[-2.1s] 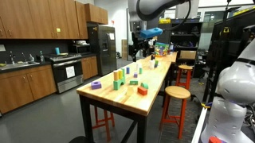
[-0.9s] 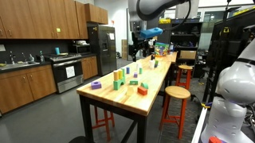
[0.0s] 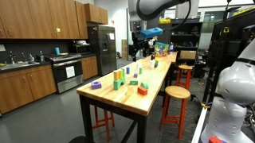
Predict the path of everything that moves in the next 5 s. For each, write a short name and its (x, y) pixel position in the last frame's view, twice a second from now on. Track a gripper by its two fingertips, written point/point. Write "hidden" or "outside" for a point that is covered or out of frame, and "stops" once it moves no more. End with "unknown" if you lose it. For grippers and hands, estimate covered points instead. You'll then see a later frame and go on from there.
gripper: (144, 58)/(135, 62) (144, 58)/(135, 62) (144, 58)/(135, 62) (144, 58)/(135, 62) (144, 58)/(135, 62) (144, 58)/(135, 62) (144, 58)/(135, 62) (144, 58)/(135, 62) (144, 58)/(135, 62) (141, 60)/(132, 64) (132, 73)/(123, 78)

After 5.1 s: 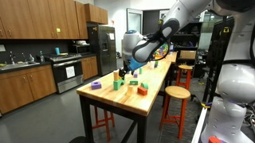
gripper: (132, 75)/(123, 79) (132, 76)/(123, 80) (132, 76)/(123, 80) (132, 76)/(124, 80) (136, 77)/(129, 82) (137, 77)/(131, 83) (136, 79)/(131, 85) (137, 79)/(132, 84) (135, 80)/(131, 85) stops

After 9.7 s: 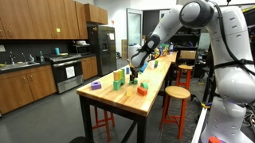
green rectangular block with hole: (133, 82) (133, 82) (133, 82) (133, 82) (133, 82) (134, 82) (136, 82) (137, 80) (136, 69) (135, 65) (134, 66)
gripper: (136, 78)/(133, 83) (137, 78)/(133, 83) (137, 79)/(133, 84) (134, 78)/(131, 84) (133, 79)/(131, 84) (132, 81)/(132, 83) (134, 81)/(132, 83) (137, 80)/(135, 83) (135, 67)/(133, 69) (132, 64)/(131, 67) (131, 65)/(131, 68)

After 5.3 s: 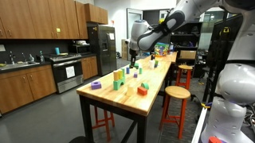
green rectangular block with hole: (134, 66) (131, 65) (124, 65) (119, 65) (122, 67) (125, 70) (127, 72) (126, 73) (124, 72) (122, 71) (121, 69)
gripper: (132, 65)/(131, 68) (128, 65)/(129, 68) (120, 65)/(122, 68) (116, 64)/(119, 67) (118, 69)/(121, 72) (123, 72)/(127, 73) (123, 74)/(127, 75) (123, 76)/(127, 77) (121, 73)/(125, 74) (120, 71)/(124, 72) (116, 72)/(120, 73)

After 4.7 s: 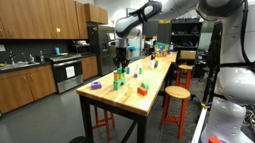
green rectangular block with hole: (121, 71) (120, 68) (120, 66) (120, 64) (120, 64) (119, 64) (118, 64) (117, 65) stops
gripper: (119, 72)/(123, 73) (115, 72)/(119, 73) (116, 67)/(120, 67) (116, 64)/(120, 65) (116, 65)/(120, 66) (116, 65)/(120, 66) (115, 65)/(119, 66) (114, 66)/(118, 66) stops

